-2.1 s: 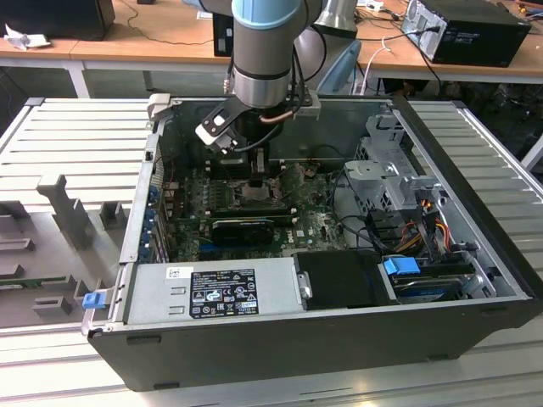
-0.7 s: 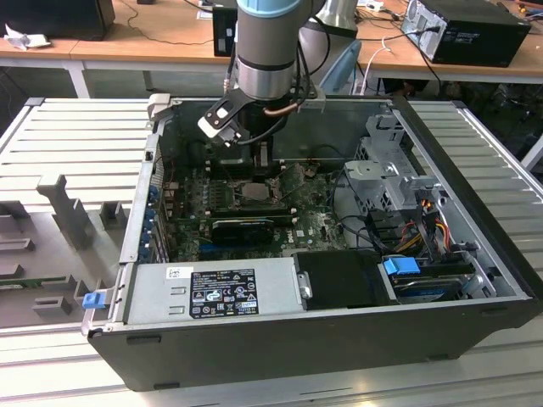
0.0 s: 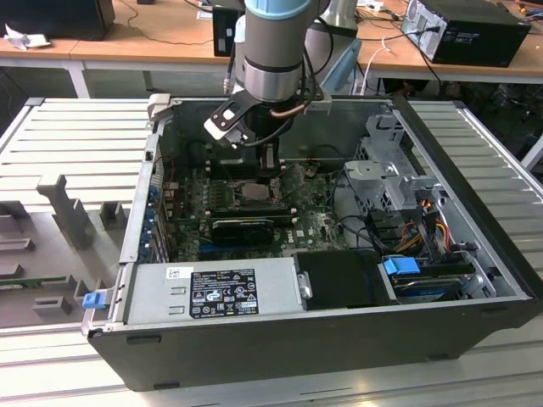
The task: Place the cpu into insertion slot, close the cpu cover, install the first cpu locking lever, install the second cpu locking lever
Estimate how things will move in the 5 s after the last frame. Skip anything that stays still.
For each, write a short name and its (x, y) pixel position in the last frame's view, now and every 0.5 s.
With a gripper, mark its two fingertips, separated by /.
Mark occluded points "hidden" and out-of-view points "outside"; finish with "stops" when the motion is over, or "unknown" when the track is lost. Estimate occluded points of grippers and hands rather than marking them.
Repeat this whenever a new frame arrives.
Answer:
gripper: (263, 184)/(263, 183) (263, 181)/(263, 181) (267, 180)/(267, 179) (274, 170)/(274, 170) (288, 170)/(287, 170) (292, 170)/(292, 170) (295, 170)/(295, 170) (302, 170)/(302, 170) (309, 171)/(309, 171) (313, 175)/(313, 175) (308, 177)/(308, 177)

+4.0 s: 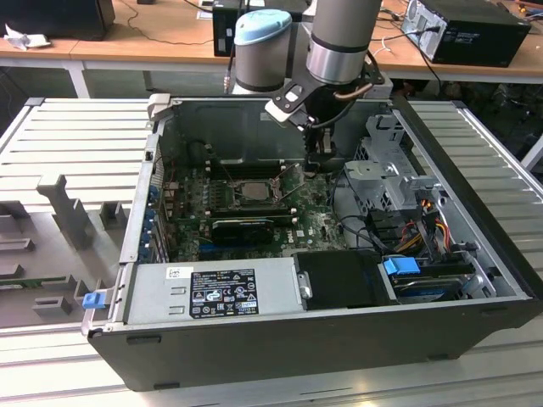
metal CPU socket cover: (290, 181) (289, 180) (287, 179) (286, 179) (285, 178) (282, 177) (278, 177) (271, 180) (260, 188) stops
gripper: (309, 171)/(309, 171) (313, 175)/(313, 175) (308, 177)/(308, 177) (305, 177)/(305, 177) (302, 177)/(301, 177) (296, 177)/(296, 177) (291, 177)/(291, 177) (284, 177)/(284, 177) (277, 178)/(277, 177) (269, 178)/(269, 178) (265, 182)/(265, 181)

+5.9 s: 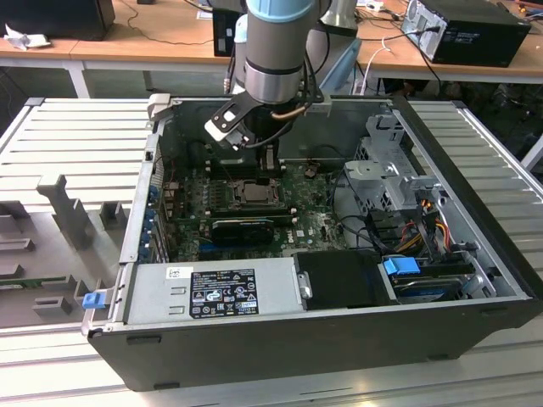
gripper: (261, 185)/(261, 184) (258, 189)/(258, 189) (253, 189)/(253, 189) (250, 189)/(250, 189) (245, 192)/(245, 191) (245, 195)/(245, 194) (245, 193)/(245, 193) (247, 190)/(247, 190) (250, 190)/(250, 190) (252, 190)/(252, 190) (255, 190)/(255, 190)

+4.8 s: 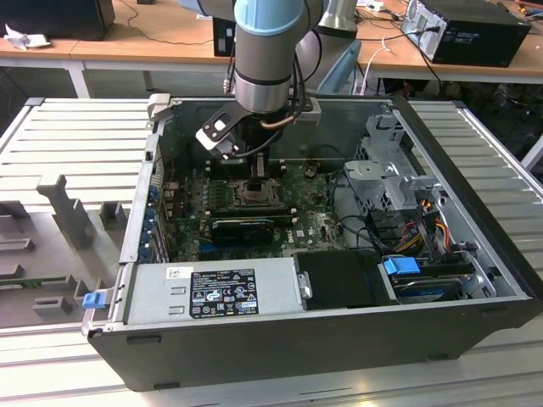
gripper: (254, 190)/(254, 190) (256, 190)/(256, 190) (257, 189)/(257, 188) (257, 187)/(257, 186) (257, 186)/(257, 185) (257, 185)/(257, 185) (257, 185)/(257, 184) (257, 183)/(257, 183) (257, 177)/(257, 177) (258, 164)/(258, 164) (259, 150)/(259, 150)

